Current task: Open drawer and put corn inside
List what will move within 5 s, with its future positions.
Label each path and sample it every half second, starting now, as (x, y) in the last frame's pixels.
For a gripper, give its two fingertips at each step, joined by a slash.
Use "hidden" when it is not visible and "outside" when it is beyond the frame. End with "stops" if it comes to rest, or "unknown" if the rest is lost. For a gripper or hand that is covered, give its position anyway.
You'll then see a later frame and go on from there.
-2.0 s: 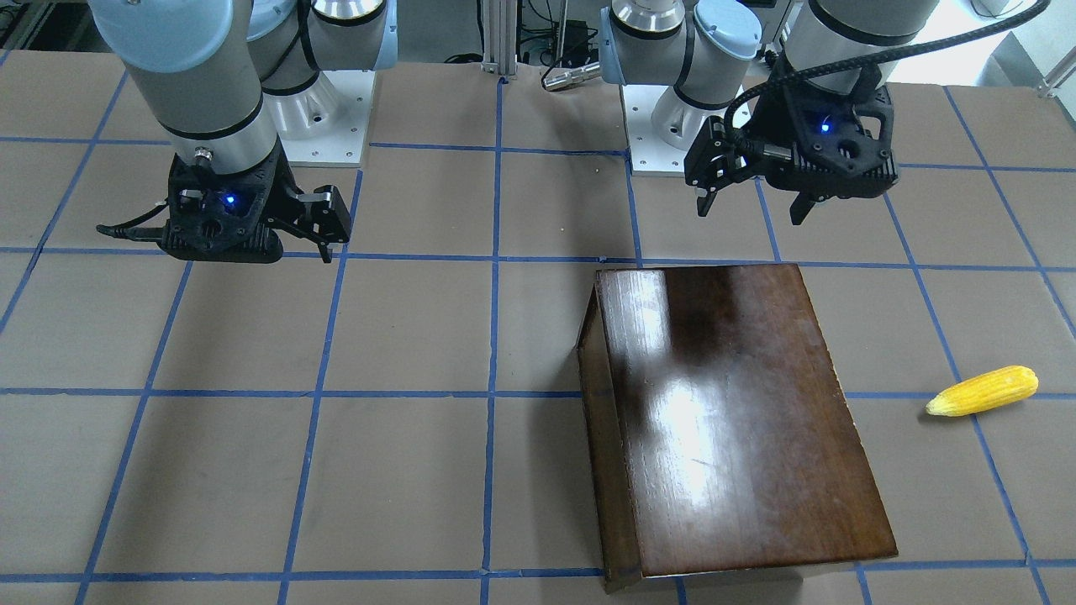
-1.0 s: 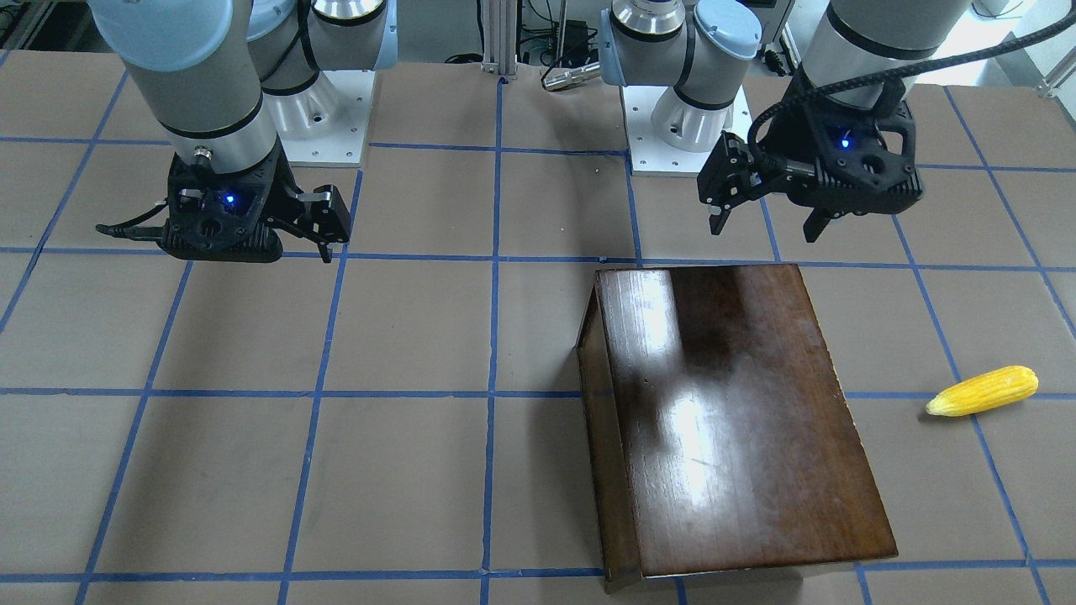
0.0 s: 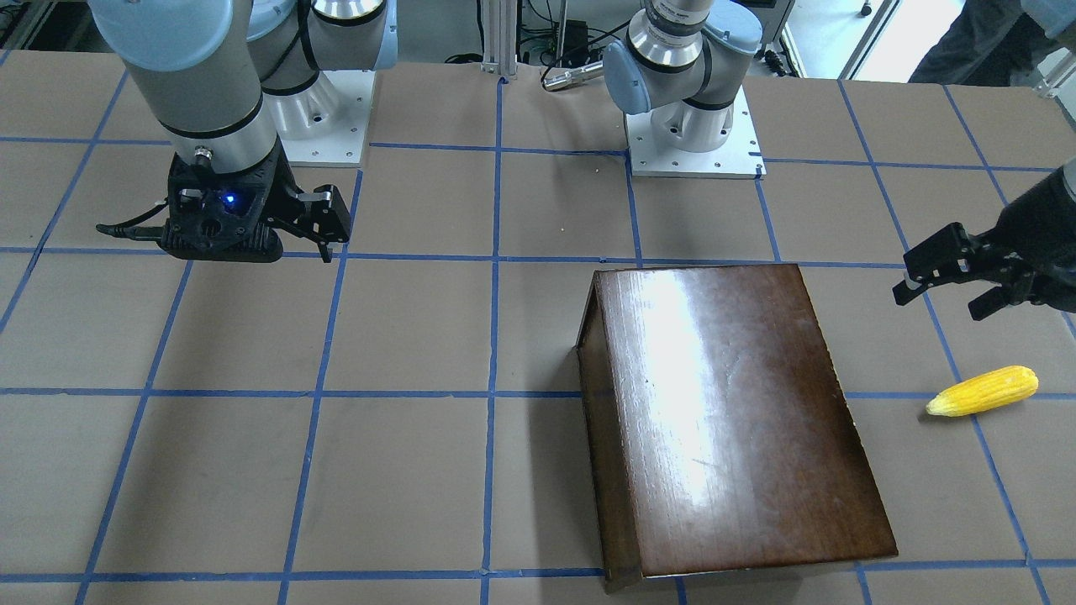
robot's left gripper: (963, 313)/(892, 299) (944, 364)/(888, 348) (923, 396)/(875, 390) (906, 400)/(861, 398) (899, 405)/(854, 403) (892, 408)/(847, 405) (885, 407)/(840, 402) (877, 406)/(833, 400) (870, 407)/(826, 401) (865, 414)/(820, 407) (865, 417)/(819, 410)

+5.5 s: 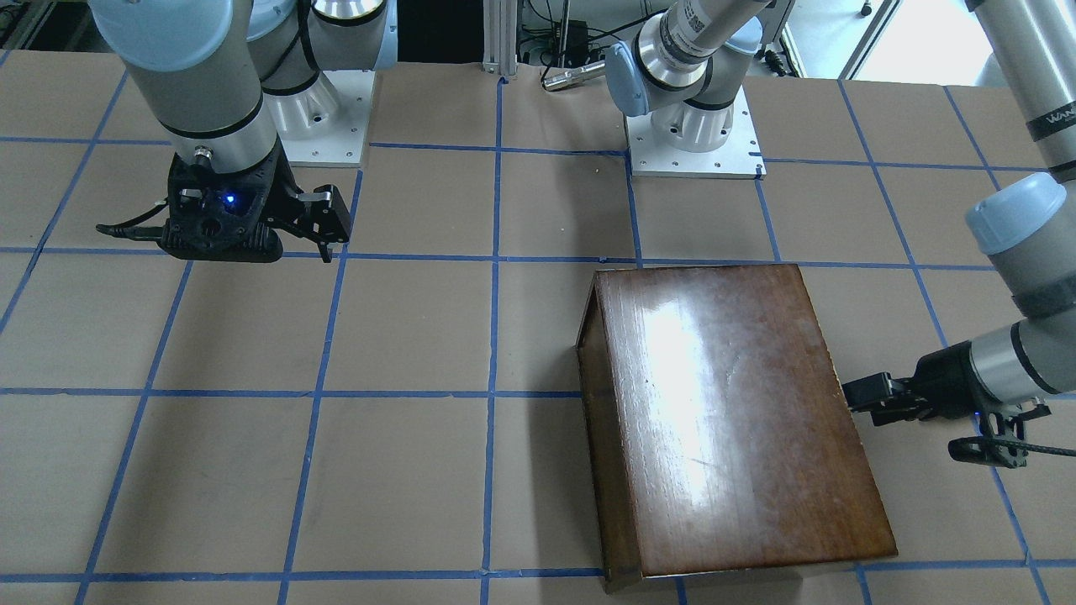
wooden drawer: hidden hidden (853, 407) (861, 407) (868, 407) (876, 407) (881, 407) (885, 407) stops
robot's left gripper: (867, 418)/(822, 411) (878, 418)/(830, 412) (891, 416)/(841, 410) (905, 412)/(856, 408) (922, 408)/(875, 406) (936, 403)/(889, 401) (944, 402)/(895, 400) (954, 399)/(906, 397) (961, 400)/(912, 397) (965, 399)/(915, 396) (975, 396)/(925, 393)

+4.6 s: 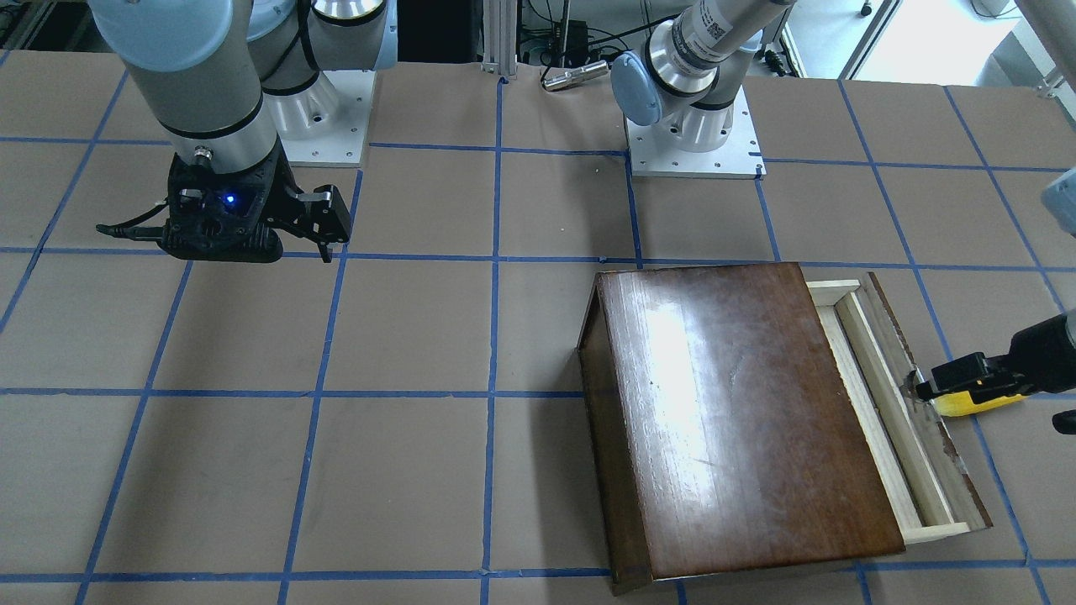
robot's left gripper: (968, 398)/(918, 395) (979, 394)/(929, 392) (1014, 387)/(955, 376) (1032, 376)/(973, 350) (1045, 394)/(988, 357) (1026, 398)/(978, 353) (1017, 402)/(977, 352) (1007, 417)/(971, 365) (1003, 419)/(971, 371) (990, 408)/(977, 388) (1010, 405)/(998, 391)

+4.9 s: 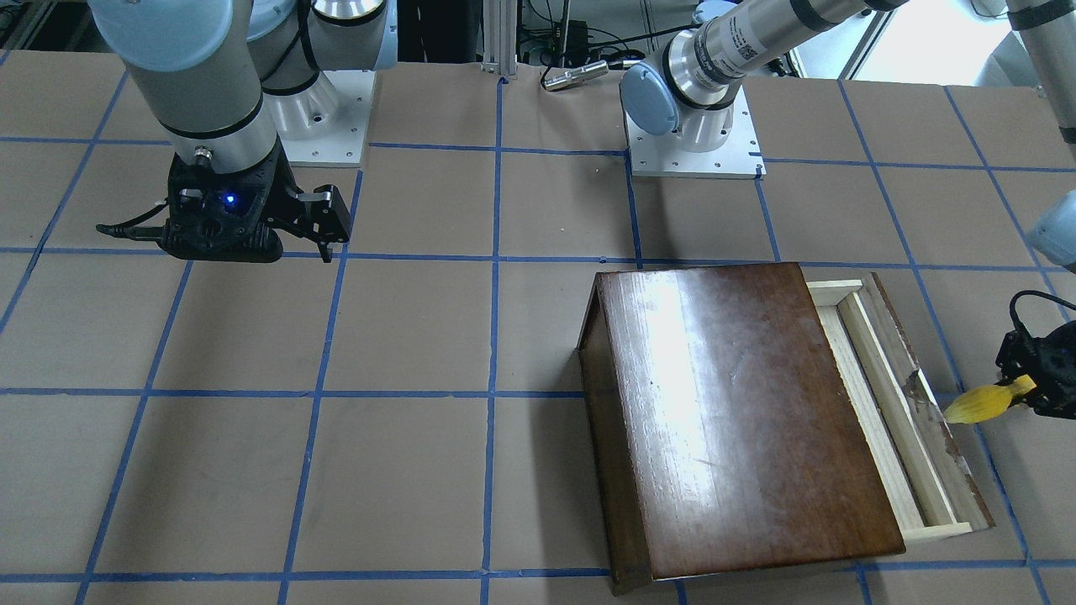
yellow corn cob: (990, 400) (1010, 395) (1030, 391) (987, 394) (948, 397) (909, 399) (890, 400) (877, 400) (864, 400) stops
robot's left gripper: (1003, 405)/(992, 391) (1042, 405)/(1025, 391) (1051, 384)/(1027, 374) (982, 386)/(959, 384) (921, 393)/(901, 395) (903, 389)/(885, 393) (927, 382)/(872, 387) (955, 364)/(881, 369) (896, 321)/(811, 318) (784, 244)/(697, 236) (785, 220)/(698, 213)

